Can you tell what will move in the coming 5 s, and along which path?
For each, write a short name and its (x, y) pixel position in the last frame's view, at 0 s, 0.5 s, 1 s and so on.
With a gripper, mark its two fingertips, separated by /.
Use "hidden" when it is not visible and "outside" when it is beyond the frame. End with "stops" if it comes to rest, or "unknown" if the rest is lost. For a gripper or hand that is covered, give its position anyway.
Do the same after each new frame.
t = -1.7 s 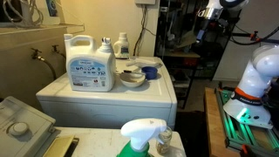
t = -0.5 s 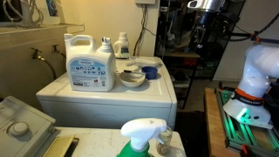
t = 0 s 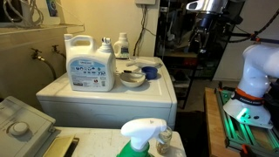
green spray bottle: (139, 153) (139, 153) (139, 153) (139, 153) (139, 153) (139, 153) (139, 153) (139, 153) (139, 153) (138, 148) (130, 111)
gripper: (189, 53)/(197, 58) (184, 53)/(192, 57) (164, 60)/(175, 65) (150, 67)/(167, 75) (157, 78)/(185, 91) (149, 96)/(174, 126) (133, 106)/(148, 139) (135, 113)/(149, 147) (138, 122)/(148, 151) (139, 127)/(144, 142) (128, 88)/(131, 99)

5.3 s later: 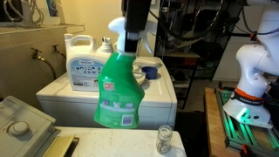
green spray bottle: (122, 80) (127, 38) (131, 46) (149, 31) (152, 33) (159, 31) (161, 30) (156, 33) (148, 38) (144, 41) (143, 44)
gripper: (127, 44)/(129, 49) outside (135, 14)/(135, 15) outside (164, 1)/(161, 1) (164, 10)/(161, 11) (169, 10)/(166, 11) (161, 18)/(158, 19) (152, 23)/(150, 24) (148, 28)/(146, 28) (148, 31)/(146, 32)

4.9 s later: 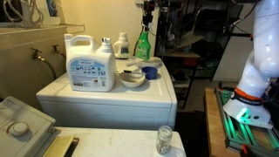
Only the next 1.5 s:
gripper: (148, 31)/(146, 31) (148, 34)/(146, 35) (148, 35)/(145, 36) (149, 14)/(145, 13)

